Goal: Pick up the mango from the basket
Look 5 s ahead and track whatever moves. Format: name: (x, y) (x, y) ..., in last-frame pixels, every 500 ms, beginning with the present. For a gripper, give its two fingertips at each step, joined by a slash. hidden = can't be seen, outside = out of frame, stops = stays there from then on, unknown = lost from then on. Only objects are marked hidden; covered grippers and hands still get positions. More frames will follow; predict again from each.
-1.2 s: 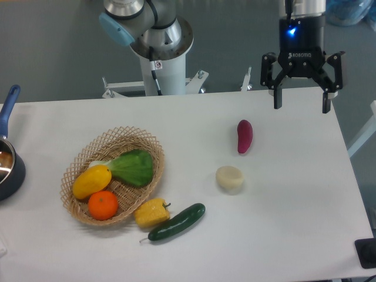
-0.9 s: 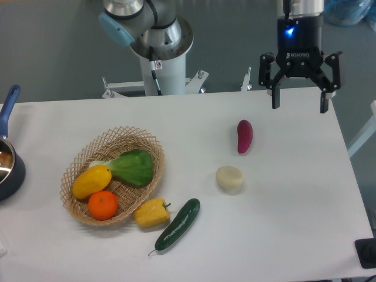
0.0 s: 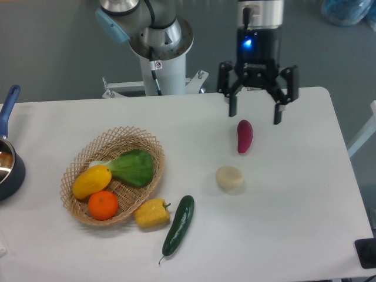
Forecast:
gripper: (278, 123)/(235, 117) (230, 145)/(190, 135) (182, 160)/(145, 146) (147, 171)/(121, 152) (124, 182)/(111, 157) (112, 177)/(104, 151) (111, 183)/(103, 157) (110, 189)/(103, 162) (110, 190)/(104, 168) (108, 188)/(104, 173) (106, 184)/(103, 172)

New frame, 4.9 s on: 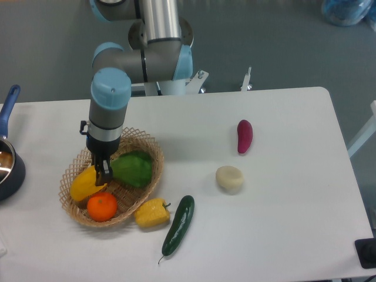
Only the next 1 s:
yellow mango: (88, 183) (131, 181) (192, 177)
gripper: (107, 185)/(103, 174) (139, 181)/(133, 171) (219, 167)/(209, 158)

